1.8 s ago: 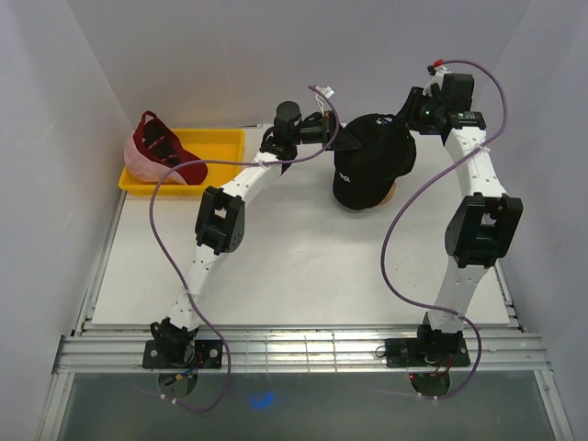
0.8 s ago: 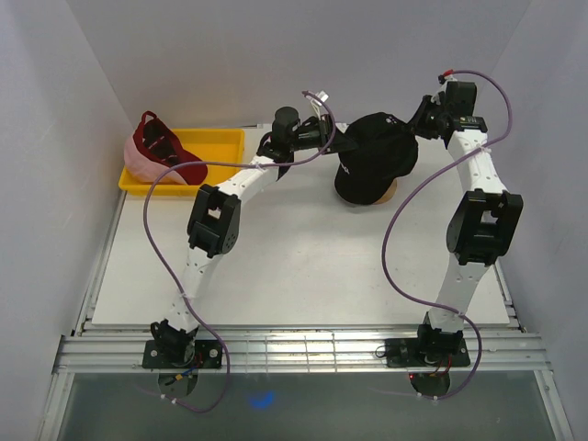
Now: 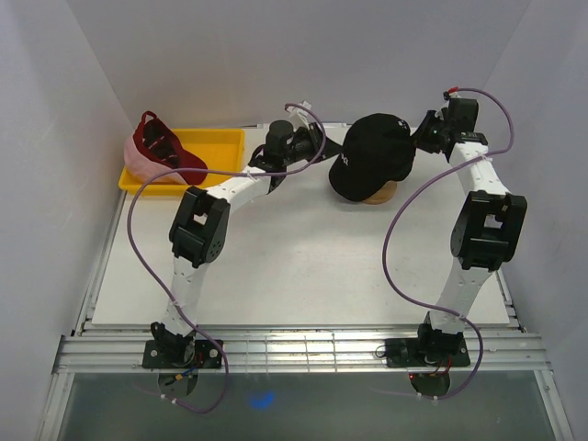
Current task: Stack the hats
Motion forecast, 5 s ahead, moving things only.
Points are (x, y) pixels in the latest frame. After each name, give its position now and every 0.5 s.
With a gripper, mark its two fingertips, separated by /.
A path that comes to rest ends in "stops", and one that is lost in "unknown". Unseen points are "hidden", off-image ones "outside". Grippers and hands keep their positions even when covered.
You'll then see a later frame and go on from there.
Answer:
robot's left gripper: (342, 149)/(344, 149) (347, 158)/(348, 157) (343, 177)/(345, 176) (343, 179)/(344, 178) (340, 185)/(342, 185) (329, 181)/(331, 181) (321, 174)/(323, 174) (292, 152)/(294, 151) (160, 139)/(172, 128) (145, 149)/(156, 138) (138, 152)/(149, 142)
robot's right gripper: (408, 142)/(411, 143) (409, 143)/(412, 144) (409, 146)/(411, 147) (410, 148)/(415, 152) (409, 149)/(418, 154) (410, 133)/(426, 143) (409, 128)/(429, 142) (414, 117)/(436, 135) (369, 134)/(392, 145) (335, 164)/(359, 169) (329, 167)/(353, 171)

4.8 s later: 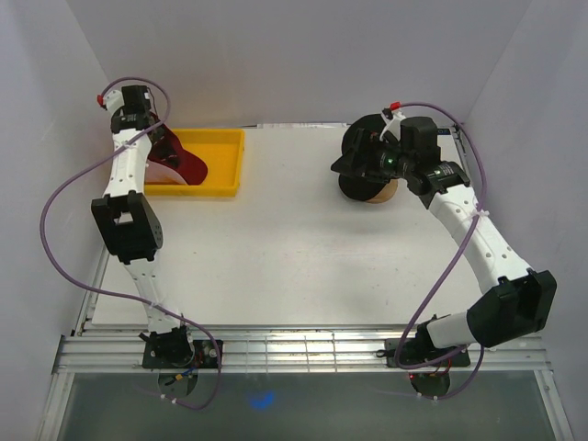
red cap: (168, 152) (168, 152) (168, 152) (168, 152) (169, 152) (170, 152) (180, 134) (202, 134) (276, 218) (256, 206) (286, 273)
robot's left gripper: (140, 149)/(151, 138) (136, 150)/(147, 140) (136, 152)/(145, 143) (140, 151)/(144, 147) (141, 155)/(147, 150) (148, 150)/(148, 150) (161, 123)/(161, 123) (186, 98)/(186, 98) (257, 205)/(257, 205) (250, 176)/(250, 176) (288, 252)/(288, 252)
robot's right gripper: (332, 167)/(356, 171) (327, 167)/(350, 171) (326, 169)/(349, 172) (325, 171)/(348, 175) (325, 172)/(347, 176) (325, 175)/(347, 179) (323, 177)/(345, 180) (322, 167)/(345, 170) (324, 183)/(347, 186) (321, 187)/(344, 190) (325, 202)/(349, 205)

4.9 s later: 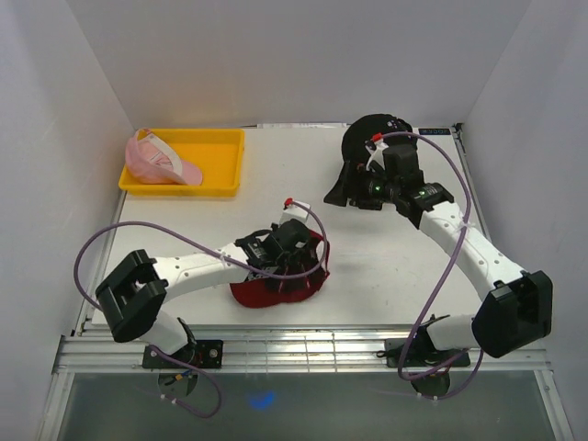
red cap: (285, 273) (293, 271) (301, 269) (309, 267) (308, 271) (307, 265) (304, 242) (307, 225) (316, 210) (325, 211) (328, 215)
robot's left gripper: (288, 246)/(288, 246) (285, 248)/(285, 248) (295, 214)/(295, 214) (289, 240)/(289, 240) (289, 244)/(289, 244) (292, 245)/(292, 245) (287, 242)/(290, 243) (248, 191)/(271, 189) (250, 188)/(269, 190) (260, 166)/(277, 171) (258, 168)/(261, 176)
robot's right gripper: (325, 199)/(349, 202) (317, 224)/(342, 224) (316, 214)/(342, 215) (318, 217)/(345, 220) (310, 228)/(336, 236) (300, 228)/(325, 241) (298, 219)/(299, 219) (284, 197)/(285, 197) (311, 185)/(311, 185) (333, 194)/(333, 194) (333, 195)/(333, 195)

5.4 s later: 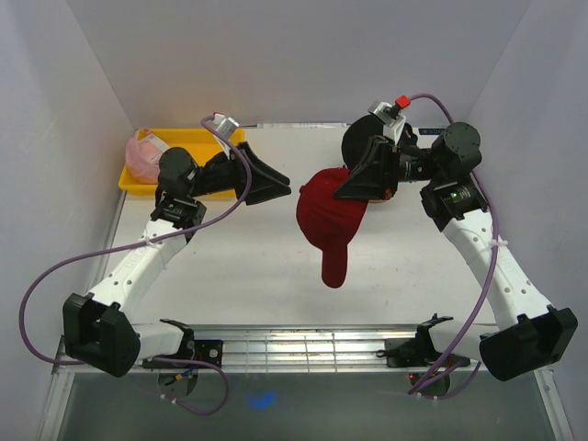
red cap: (331, 218) (331, 218) (331, 218) (332, 218) (331, 210) (330, 201) (313, 157) (307, 129) (308, 138) (308, 144) (307, 148)
robot's left gripper: (289, 180)/(290, 189) (300, 181)/(302, 189) (303, 182)/(304, 187) (303, 184)/(304, 189) (303, 187)/(303, 187) (297, 181)/(302, 188) (273, 215)/(280, 220) (278, 214)/(289, 211) (291, 212)/(283, 192) (300, 203)/(286, 182) (302, 205)/(287, 184)
robot's right gripper: (333, 191)/(333, 191) (332, 191)/(332, 191) (331, 190)/(331, 190) (331, 189)/(331, 188) (331, 188)/(331, 188) (330, 182)/(330, 182) (316, 121)/(316, 121) (309, 94)/(309, 94) (312, 100)/(312, 100) (311, 118)/(311, 117) (309, 115)/(309, 115)

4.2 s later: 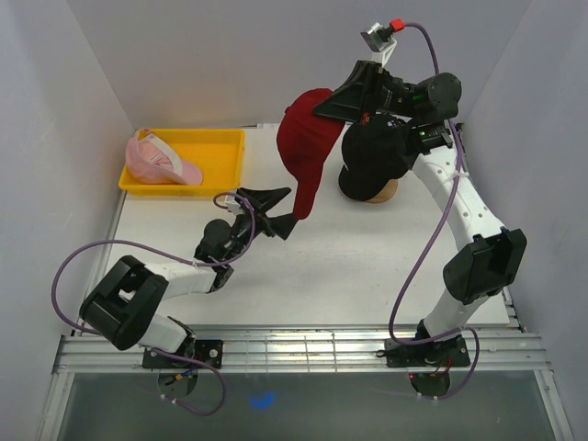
red cap: (309, 142) (307, 146) (306, 149) (303, 145) (299, 149) (300, 161) (303, 168) (301, 166) (297, 154) (298, 136) (328, 111)
robot's left gripper: (301, 210)/(289, 189) (304, 199)/(291, 179) (303, 205)/(288, 184) (302, 211)/(287, 190) (300, 208)/(285, 188) (296, 206)/(285, 191) (288, 200)/(281, 190) (282, 192)/(274, 184) (274, 184)/(274, 184) (268, 158)/(268, 158) (285, 124)/(285, 124)
robot's right gripper: (312, 107)/(312, 107) (310, 122)/(309, 121) (307, 115)/(307, 115) (305, 108)/(305, 108) (302, 123)/(302, 123) (306, 140)/(306, 140) (311, 164)/(311, 164) (310, 166)/(310, 166) (305, 151)/(305, 151) (350, 106)/(361, 115) (371, 129)/(379, 139)

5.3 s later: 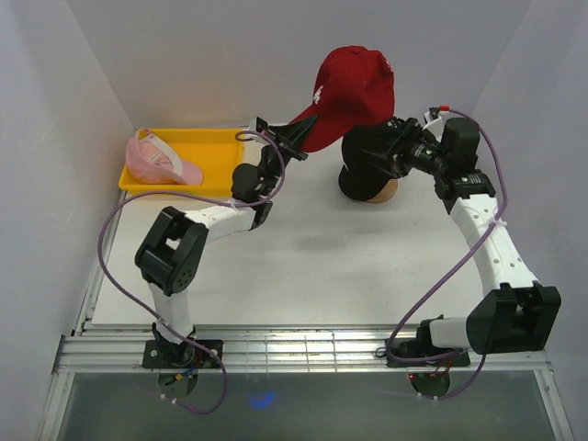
red cap: (350, 96) (370, 106) (370, 114) (370, 121) (375, 134) (374, 144) (368, 157) (367, 159) stops
robot's left gripper: (317, 115)/(317, 115) (333, 125)/(333, 125) (340, 127)/(340, 127) (341, 134)/(341, 134) (349, 148)/(349, 148) (345, 161)/(345, 161) (342, 176)/(342, 175) (343, 183)/(341, 179) (343, 197)/(341, 186) (340, 207)/(339, 195) (340, 206)/(339, 196)
robot's right gripper: (362, 145)/(367, 156) (368, 123)/(367, 135) (407, 132)/(411, 148) (417, 143)/(424, 158) (417, 144)/(424, 158) (417, 146)/(425, 159) (417, 148)/(424, 161) (416, 129)/(425, 138) (406, 134)/(415, 141) (398, 132)/(408, 138) (399, 133)/(410, 140)

